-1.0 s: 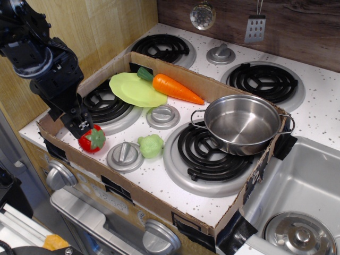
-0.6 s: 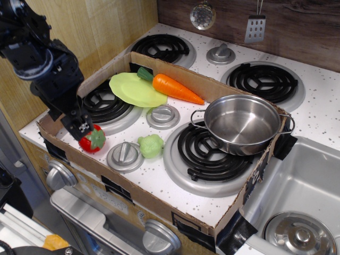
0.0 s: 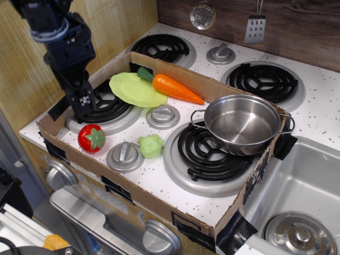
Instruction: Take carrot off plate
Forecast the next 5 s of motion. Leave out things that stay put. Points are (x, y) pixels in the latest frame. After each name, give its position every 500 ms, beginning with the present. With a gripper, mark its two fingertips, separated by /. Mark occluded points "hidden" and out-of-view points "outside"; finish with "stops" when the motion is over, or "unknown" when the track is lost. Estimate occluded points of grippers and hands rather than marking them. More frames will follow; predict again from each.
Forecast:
orange toy carrot: (172, 87) (172, 87) (172, 87) (172, 87) (172, 87) (174, 89) (185, 98) (184, 99) (185, 99) (180, 85) (158, 72)
light green plate: (138, 90) (138, 90) (138, 90) (138, 90) (138, 90) (136, 90) (127, 91) (133, 92) (137, 90) stops
black robot gripper: (86, 113)/(89, 92) (101, 97)/(108, 74) (117, 85)/(133, 62) (126, 87)/(142, 64) (142, 84)/(160, 64) (146, 88)/(163, 68) (154, 105)/(169, 83) (152, 102)/(165, 87) (152, 96)/(158, 90) (141, 79)/(148, 73) (115, 69)/(122, 63)

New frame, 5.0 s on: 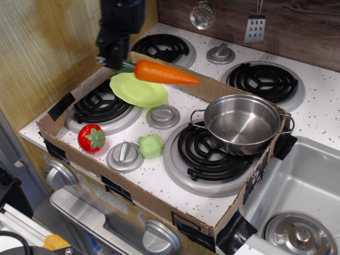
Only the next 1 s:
orange toy carrot: (158, 72) (155, 87) (155, 114)
black robot gripper: (115, 69)/(122, 63) (106, 87)/(112, 80) (99, 116)/(105, 108)

